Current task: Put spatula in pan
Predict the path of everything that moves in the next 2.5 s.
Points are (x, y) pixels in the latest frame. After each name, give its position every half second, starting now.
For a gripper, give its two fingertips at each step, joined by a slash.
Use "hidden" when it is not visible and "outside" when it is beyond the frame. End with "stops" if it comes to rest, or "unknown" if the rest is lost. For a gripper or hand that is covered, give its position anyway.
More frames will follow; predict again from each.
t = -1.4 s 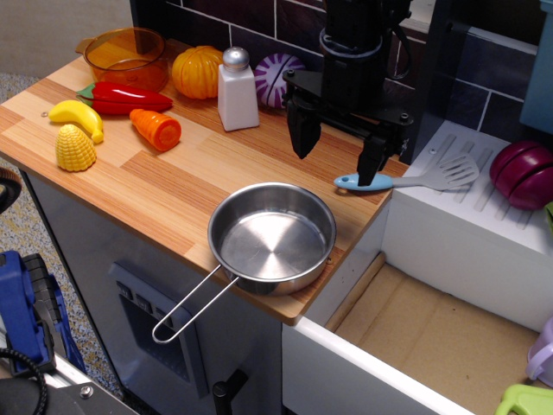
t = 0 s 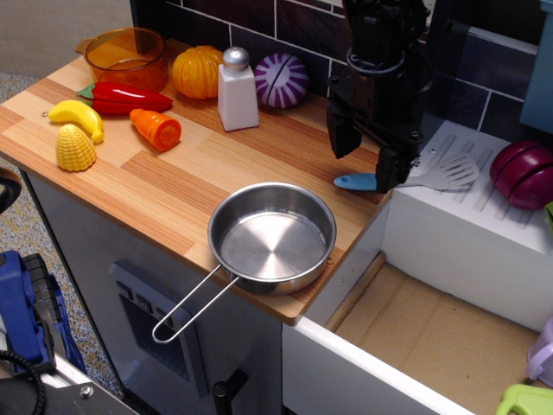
grey spatula with blue handle: (410, 178) (410, 178) (406, 169) (385, 174) (381, 152) (371, 135)
black robot gripper: (340, 156)/(383, 191) (341, 168)/(376, 203) (358, 180)/(373, 201) (338, 180)/(352, 201) (334, 152)/(348, 172) (327, 136)/(346, 157)

